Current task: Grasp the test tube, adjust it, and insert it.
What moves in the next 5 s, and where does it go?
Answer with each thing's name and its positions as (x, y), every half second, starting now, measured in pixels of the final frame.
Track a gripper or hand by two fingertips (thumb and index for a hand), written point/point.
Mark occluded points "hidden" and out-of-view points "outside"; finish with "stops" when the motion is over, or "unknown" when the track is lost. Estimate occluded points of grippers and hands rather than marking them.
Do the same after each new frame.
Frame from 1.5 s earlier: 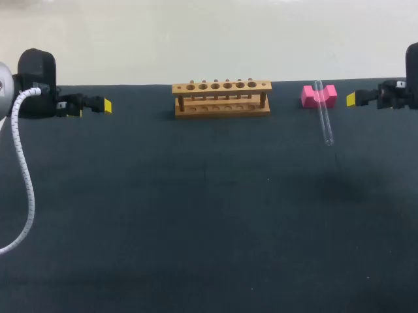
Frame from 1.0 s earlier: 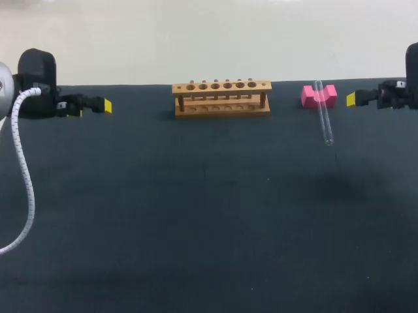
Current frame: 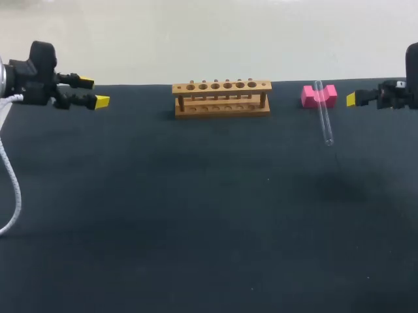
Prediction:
robot's left gripper: (90, 87)/(105, 103) (111, 84)/(117, 103) (127, 85)/(130, 103) stops
robot's right gripper: (349, 104)/(378, 106) (349, 104)/(378, 106) (349, 104)/(378, 106) (349, 104)/(378, 106) (346, 100)/(375, 100) (329, 103)/(359, 98) (321, 105)/(352, 101) (311, 111)/(344, 109) (309, 112)/(342, 110) (309, 113)/(342, 112) (320, 113)/(331, 113)

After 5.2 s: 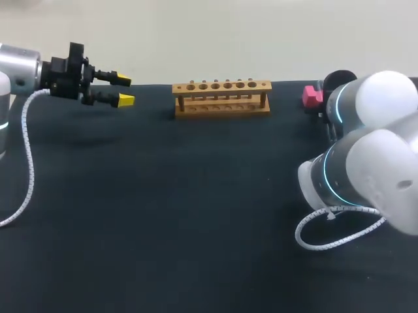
clear glass test tube: (327, 113) (324, 112) (322, 110) (318, 104) (308, 99) (281, 100) (255, 101) (241, 102) (242, 100) (242, 102) (242, 105)
robot's right gripper: (321, 113)/(329, 113) (319, 114)/(326, 114) (318, 112)/(326, 112) (314, 105)/(322, 105) (304, 98)/(313, 99) (276, 98)/(285, 98) (249, 100)/(258, 100) (233, 105)/(241, 105) (236, 102)/(244, 103) (237, 103)/(245, 104) (235, 106)/(243, 107)

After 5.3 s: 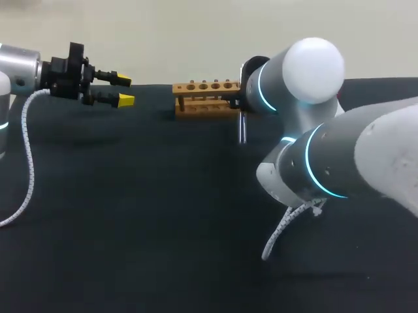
clear glass test tube: (242, 105) (244, 105) (247, 102) (253, 99) (261, 98) (267, 96) (272, 96) (274, 97) (273, 98) (271, 99) (269, 100)
robot's right gripper: (236, 107)/(244, 108) (237, 108)/(244, 109) (238, 109)/(246, 111) (245, 104)/(253, 106) (253, 103)/(262, 105) (262, 103)/(271, 105) (265, 101)/(274, 103) stops

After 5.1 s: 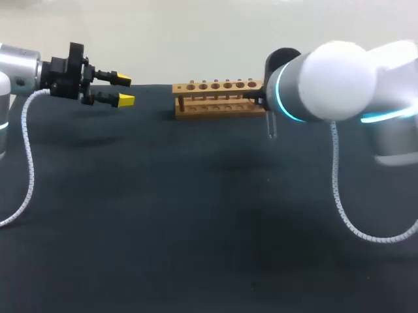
clear glass test tube: (268, 100) (255, 101) (247, 99) (241, 97) (239, 98) (238, 100) (238, 102) (239, 101) (240, 98) (245, 96) (247, 97)
robot's right gripper: (263, 100)/(272, 101) (250, 101)/(259, 101) (243, 101)/(251, 101) (236, 99)/(244, 99) (233, 101)/(241, 101) (232, 105)/(240, 104) (233, 108)/(241, 108) (231, 107)/(239, 108) (234, 103)/(242, 105) (240, 98)/(248, 100) (242, 98)/(251, 100)

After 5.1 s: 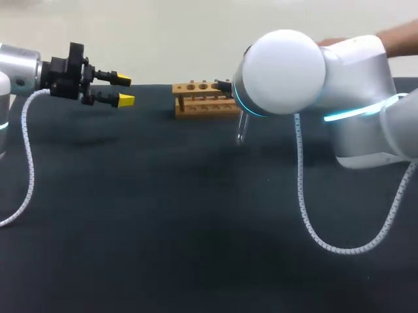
clear glass test tube: (248, 98) (248, 98) (248, 97) (247, 97) (244, 97) (240, 97) (236, 96) (237, 96) (237, 96) (239, 99) (239, 99)
human hand: (287, 67)/(278, 56) (267, 69)/(258, 59) (268, 72)/(259, 63) outside outside outside outside outside outside outside outside
robot's right gripper: (243, 97)/(252, 99) (244, 98)/(253, 100) (244, 98)/(253, 100) (244, 98)/(253, 100) (243, 99)/(252, 99) (236, 98)/(244, 97) (234, 99)/(242, 98) (235, 99)/(243, 98) (235, 102)/(243, 101) (235, 105)/(243, 104) (236, 108)/(244, 108)

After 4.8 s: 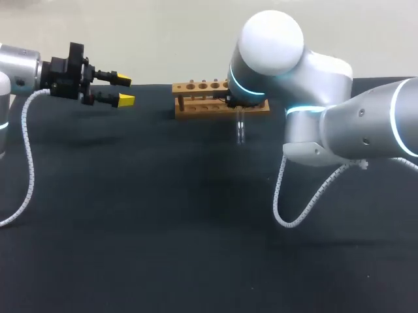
clear glass test tube: (240, 100) (239, 97) (238, 93) (237, 91) (238, 90) (239, 79) (238, 64) (236, 50) (238, 48) (240, 48) (243, 49)
robot's right gripper: (236, 107)/(244, 107) (235, 105)/(243, 106) (232, 99)/(240, 100) (234, 90)/(243, 92) (235, 90)/(244, 92) (236, 84)/(245, 86) (235, 63)/(243, 63) (235, 44)/(244, 44) (237, 36)/(246, 37) (242, 40)/(250, 41) (242, 43)/(251, 44)

